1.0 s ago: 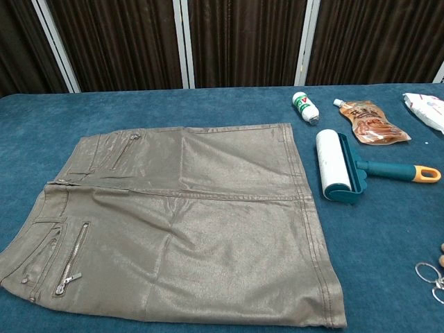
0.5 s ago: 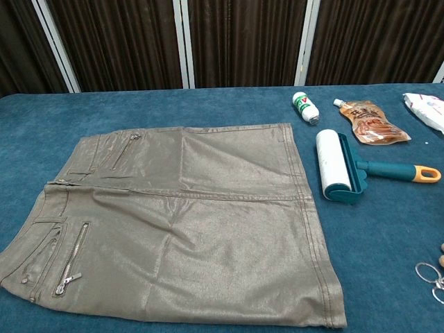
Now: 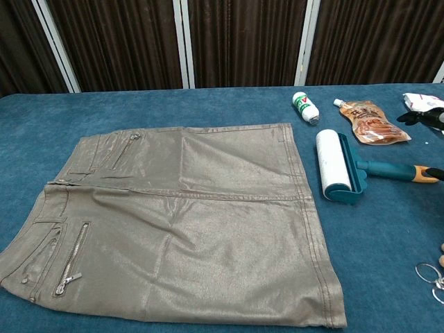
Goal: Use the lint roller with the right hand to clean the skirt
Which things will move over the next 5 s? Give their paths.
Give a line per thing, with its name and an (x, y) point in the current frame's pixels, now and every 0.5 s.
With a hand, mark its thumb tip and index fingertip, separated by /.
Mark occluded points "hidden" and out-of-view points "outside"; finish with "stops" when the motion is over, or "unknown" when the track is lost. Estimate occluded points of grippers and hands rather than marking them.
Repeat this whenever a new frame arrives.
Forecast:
teal lint roller with white roll: (361, 169) (361, 169) (361, 169) (349, 153) (272, 151) (192, 204) (201, 214) (262, 174) (258, 186) (207, 232) (238, 199)
right robot hand: (425, 171)/(398, 119) (395, 182)/(364, 135) (393, 182)/(368, 154) (379, 158)/(364, 143) (309, 141)/(291, 132) (235, 176)/(211, 170) (237, 186)/(213, 179) (292, 149)/(271, 143) (288, 160)/(267, 153) (236, 199)/(213, 192) (266, 172)/(245, 165)

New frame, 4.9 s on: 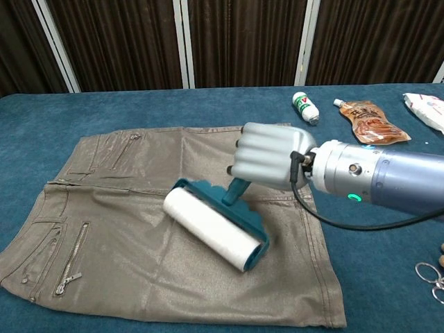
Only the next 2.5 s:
teal lint roller with white roll: (225, 208) (290, 162) (239, 209) (196, 248) (275, 197) (322, 167)
right robot hand: (253, 180)/(232, 172) (318, 142)/(298, 135) (265, 180)/(244, 173) (223, 216)/(200, 206) (305, 176)/(283, 167) (354, 152)/(333, 143)

